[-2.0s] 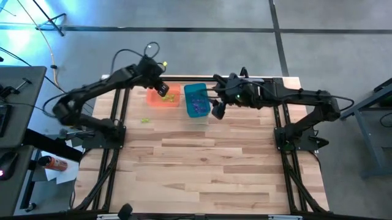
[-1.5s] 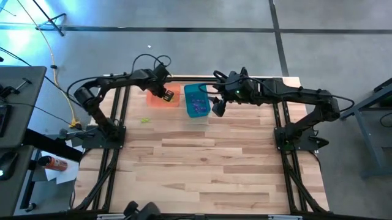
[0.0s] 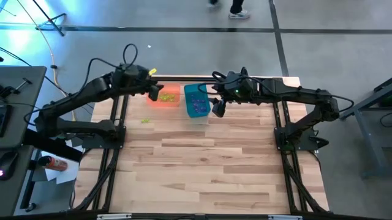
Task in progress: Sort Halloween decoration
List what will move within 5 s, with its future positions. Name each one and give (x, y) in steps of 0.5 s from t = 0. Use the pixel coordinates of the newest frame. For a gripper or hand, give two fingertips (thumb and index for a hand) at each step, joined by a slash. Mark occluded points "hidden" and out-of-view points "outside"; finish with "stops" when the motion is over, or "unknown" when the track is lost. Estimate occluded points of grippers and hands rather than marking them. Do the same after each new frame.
robot's left gripper: (157, 82)/(163, 86) (143, 109)/(150, 112) (148, 117)/(153, 120) (146, 117)/(150, 119) (147, 119)/(151, 122) (151, 117)/(151, 117) (151, 112)/(151, 112) (144, 119)/(148, 122) (146, 120)/(147, 121) (155, 107)/(155, 107) (148, 114)/(150, 115)

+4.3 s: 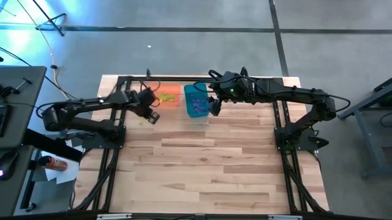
green toy spider: hidden hidden (143, 120) (143, 120) hidden hidden hidden (178, 95) hidden hidden hidden
robot's left gripper: (150, 115)/(150, 115) (151, 108)/(151, 109) (147, 117)/(151, 119) (147, 118)/(150, 120) (151, 115)/(151, 115) (158, 99)/(158, 99) (173, 89)/(173, 89) (177, 92)/(177, 92) (174, 75)/(174, 75) (165, 95)/(165, 95) (165, 99)/(165, 99)
robot's right gripper: (204, 97)/(209, 88) (204, 98)/(209, 88) (204, 98)/(209, 88) (204, 97)/(209, 88) (204, 97)/(209, 88) (204, 97)/(209, 88) (199, 102)/(203, 91) stops

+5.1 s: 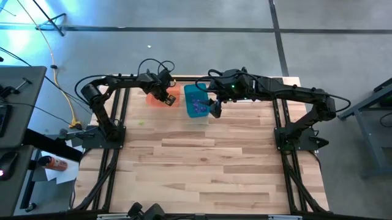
green toy spider: (141, 123) (141, 123) hidden hidden hidden hidden hidden hidden (163, 84) (163, 89) (164, 94)
robot's left gripper: (164, 99)/(165, 99) (164, 98)/(167, 99) (159, 87)/(164, 90) (140, 113)/(146, 117) (136, 121)/(142, 124) (140, 122)/(142, 123) (151, 106)/(151, 106) (162, 75)/(162, 75) (167, 86)/(167, 86) (175, 74)/(175, 74) (166, 99)/(166, 99)
robot's right gripper: (201, 102)/(204, 92) (201, 102)/(205, 92) (201, 102)/(205, 92) (200, 103)/(203, 93) (198, 105)/(201, 95) (198, 105)/(201, 95) (198, 105)/(201, 95) (202, 101)/(205, 90) (199, 100)/(201, 90) (206, 97)/(209, 86) (211, 98)/(214, 87)

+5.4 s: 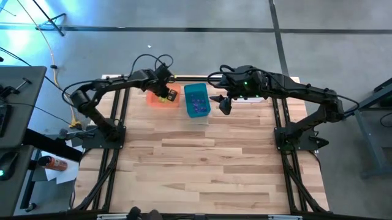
robot's left gripper: (167, 95)/(167, 95) (164, 101)/(164, 101) (161, 98)/(165, 100) (162, 86)/(167, 89) (175, 78)/(178, 84) (180, 100)/(180, 100) (176, 102)/(176, 102) (177, 103)/(177, 103) (175, 106)/(175, 106) (167, 116)/(167, 116) (159, 120)/(159, 120)
robot's right gripper: (211, 98)/(214, 88) (213, 100)/(216, 90) (213, 100)/(216, 90) (212, 100)/(216, 90) (212, 100)/(216, 90) (214, 100)/(216, 92) (224, 101)/(224, 101) (236, 109)/(236, 109) (234, 108)/(234, 108) (234, 110)/(234, 110) (235, 114)/(235, 114)

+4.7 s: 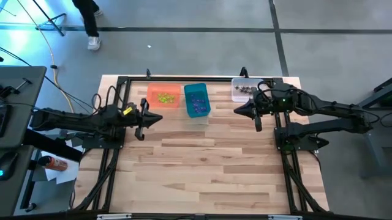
bystander's left hand: outside outside (26, 12)/(24, 15) (57, 29)/(54, 32) (92, 48)/(89, 51) (124, 57)/(123, 61) (152, 60)/(151, 64) (135, 63)/(133, 67) (133, 65)/(131, 69) (137, 65)/(134, 70) (158, 63)/(155, 68)
bystander's right hand: outside outside (70, 9)/(74, 11) (98, 16)/(102, 17) (127, 20)/(131, 21) (149, 17)/(151, 20) (173, 23)/(176, 26) (170, 28)/(173, 30) (169, 31)/(172, 33) (171, 30)/(174, 33) (181, 23)/(183, 26)
robot's left gripper: (163, 118)/(163, 118) (159, 121)/(159, 121) (160, 123)/(160, 123) (161, 124)/(161, 124) (161, 124)/(161, 124) (161, 125)/(161, 125) (159, 128)/(159, 128) (156, 125)/(156, 125) stops
robot's right gripper: (234, 111)/(234, 111) (235, 114)/(235, 114) (244, 116)/(244, 116) (246, 128)/(246, 128) (246, 134)/(246, 134) (245, 135)/(245, 135) (246, 134)/(246, 134) stops

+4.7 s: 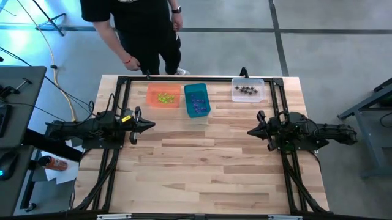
bystander's left hand: (140, 65)/(138, 69) (170, 62)/(167, 67) outside outside outside outside outside outside outside outside outside
bystander's right hand: (174, 29)/(176, 31) (186, 20)/(188, 22) outside outside outside outside outside outside outside outside outside

